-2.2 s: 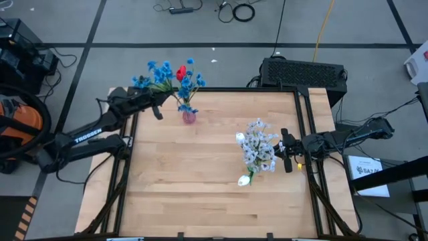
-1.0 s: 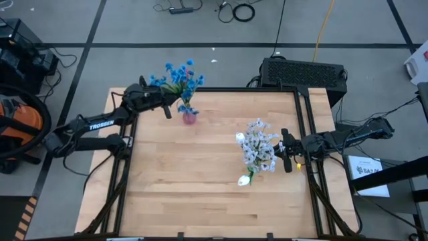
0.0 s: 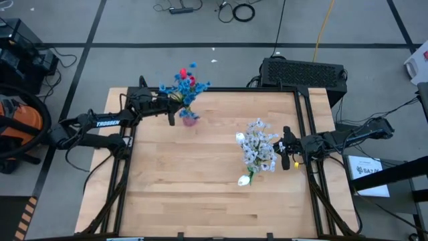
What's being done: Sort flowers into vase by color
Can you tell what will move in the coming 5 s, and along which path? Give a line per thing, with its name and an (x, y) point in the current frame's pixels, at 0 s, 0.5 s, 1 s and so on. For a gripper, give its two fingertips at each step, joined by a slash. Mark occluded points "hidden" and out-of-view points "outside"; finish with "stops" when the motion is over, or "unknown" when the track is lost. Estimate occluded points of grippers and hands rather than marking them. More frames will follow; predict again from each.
robot's left gripper: (187, 103)/(187, 104) (186, 103)/(187, 106) (181, 104)/(182, 109) (182, 119)/(183, 125) (185, 130)/(185, 136) (185, 143)/(185, 150) (175, 150)/(173, 157) (168, 143)/(167, 149) (167, 138)/(166, 145) stops

